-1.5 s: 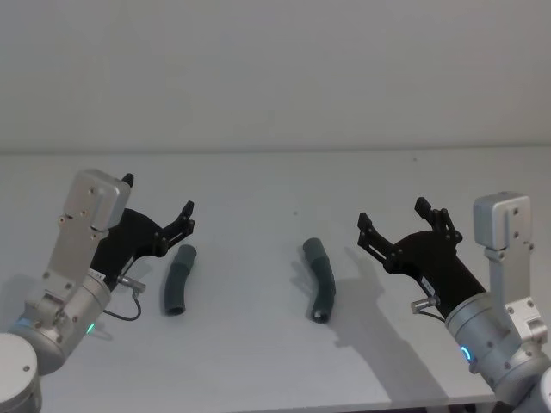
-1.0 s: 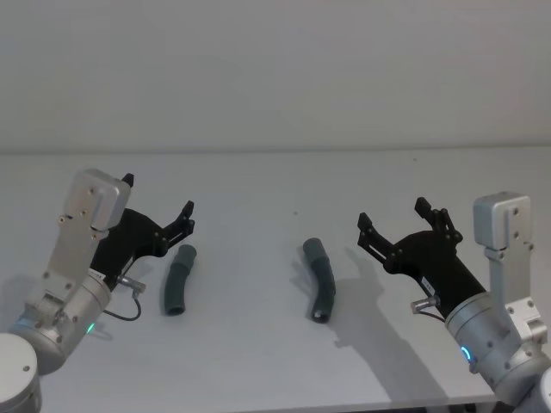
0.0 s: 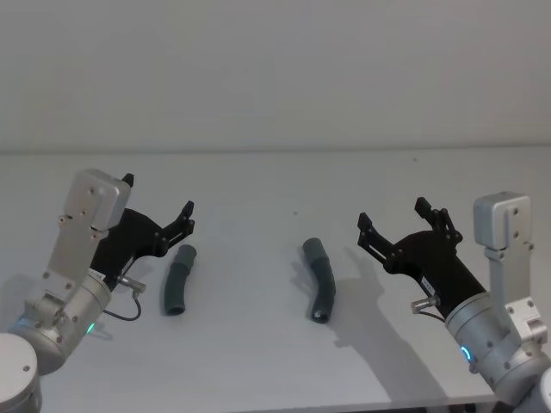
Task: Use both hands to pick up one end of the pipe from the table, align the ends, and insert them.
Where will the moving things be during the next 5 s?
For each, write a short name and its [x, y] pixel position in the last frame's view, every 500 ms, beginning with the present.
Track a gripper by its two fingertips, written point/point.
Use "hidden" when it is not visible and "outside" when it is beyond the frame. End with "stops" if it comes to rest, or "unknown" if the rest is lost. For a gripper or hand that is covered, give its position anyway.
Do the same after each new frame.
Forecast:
robot's left gripper: [133, 176]/[190, 204] [133, 176]/[190, 204] [133, 176]/[190, 204] [133, 176]/[190, 204] [133, 176]/[190, 204] [133, 176]/[190, 204] [133, 176]/[190, 204] [134, 189]/[190, 215] [134, 220]/[188, 244] [133, 235]/[187, 260] [132, 239]/[186, 260]

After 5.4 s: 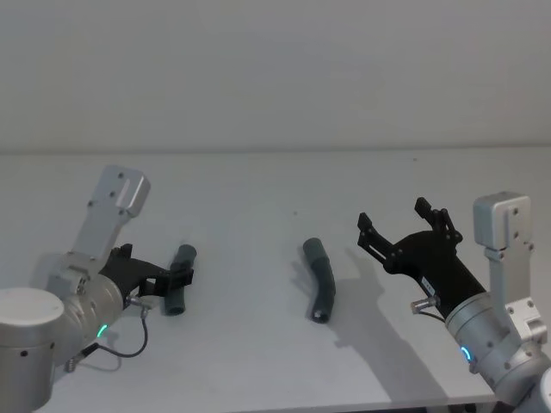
robot's left gripper: [131, 247]/[186, 264] [140, 244]/[193, 262] [144, 249]/[196, 266] [146, 248]/[198, 264] [147, 252]/[198, 268] [148, 256]/[199, 272] [158, 258]/[193, 269] [166, 261]/[183, 266] stops
robot's right gripper: [362, 216]/[418, 199] [362, 216]/[418, 199] [362, 216]/[418, 199] [362, 216]/[418, 199] [362, 216]/[418, 199] [362, 216]/[418, 199] [362, 216]/[418, 199] [362, 216]/[418, 199] [361, 215]/[417, 199] [343, 212]/[398, 193] [319, 235]/[372, 214]

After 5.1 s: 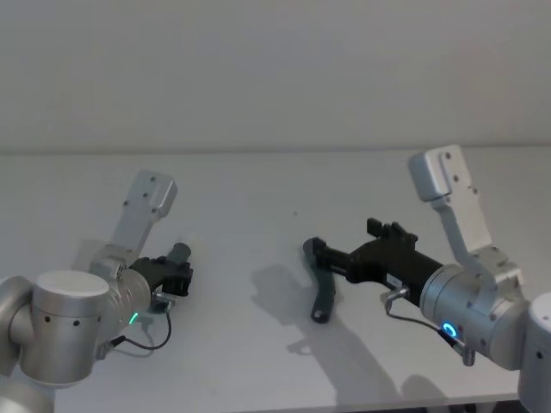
robot's right gripper: [316, 243]/[368, 222] [312, 272]/[362, 249] [318, 275]/[366, 253] [322, 276]/[368, 253] [319, 269]/[366, 248] [311, 269]/[359, 252] [304, 273]/[352, 255] [295, 280]/[343, 261] [291, 275]/[339, 255] [300, 277]/[347, 257] [304, 294]/[347, 275]

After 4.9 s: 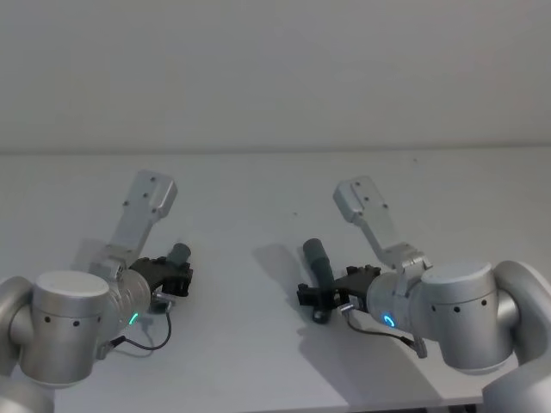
gray hose with white connector: [170, 274] [170, 274] [170, 274] [176, 255] [184, 231] [192, 204] [193, 181] [202, 171] [216, 181] [229, 191] [240, 206]
gray hose with open socket: [323, 281] [324, 283] [324, 286] [332, 281] [341, 274] [352, 255] [370, 220] [386, 220] [382, 229] [379, 237] [376, 241]
robot's left gripper: [166, 261]/[183, 267] [166, 261]/[183, 267] [167, 261]/[183, 266] [167, 261]/[183, 266] [177, 233]/[193, 240] [192, 192]/[207, 203] [191, 172]/[204, 185] [204, 161]/[215, 177] [225, 163]/[234, 180] [235, 178]/[241, 197] [245, 201]/[248, 221]
robot's right gripper: [303, 292]/[349, 272] [312, 296]/[340, 284] [322, 296]/[333, 292] [323, 298]/[333, 293] [329, 292]/[338, 288] [344, 258]/[354, 252] [362, 227]/[371, 220] [377, 228]/[385, 218] [377, 241]/[384, 229] [375, 249]/[382, 237] [373, 250]/[379, 237]

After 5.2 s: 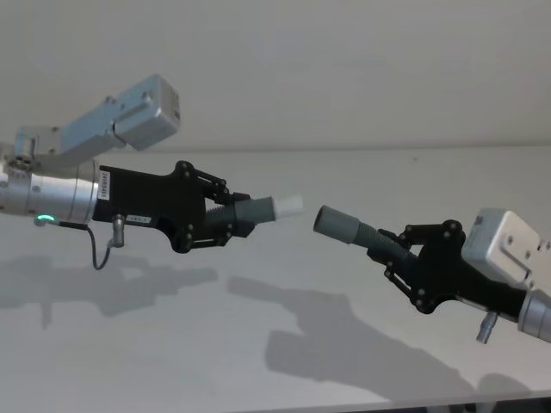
gray hose with white connector: [244, 213] [256, 215] [262, 219] [253, 221] [245, 222] [245, 224] [244, 226] [244, 228] [244, 229] [242, 232] [239, 234]
gray hose with open socket: [375, 242] [373, 250] [377, 250] [379, 247] [381, 244] [380, 242] [377, 242] [371, 243] [365, 245] [359, 247] [353, 249]
robot's left gripper: [249, 205]/[252, 225] [262, 207]/[263, 228] [269, 212]/[270, 233] [259, 217]/[261, 238] [250, 213]/[252, 234] [252, 216]/[254, 238] [249, 217]/[251, 238] [249, 219]/[250, 240] [251, 222]/[251, 243] [251, 225]/[251, 247] [247, 227]/[247, 249]
robot's right gripper: [371, 250]/[377, 237] [368, 259]/[373, 245] [372, 259]/[377, 246] [376, 258]/[381, 245] [378, 254]/[383, 241] [378, 251]/[383, 238] [375, 252]/[380, 239] [368, 256]/[373, 243] [361, 257]/[366, 244] [354, 257]/[359, 243] [349, 260]/[353, 246]

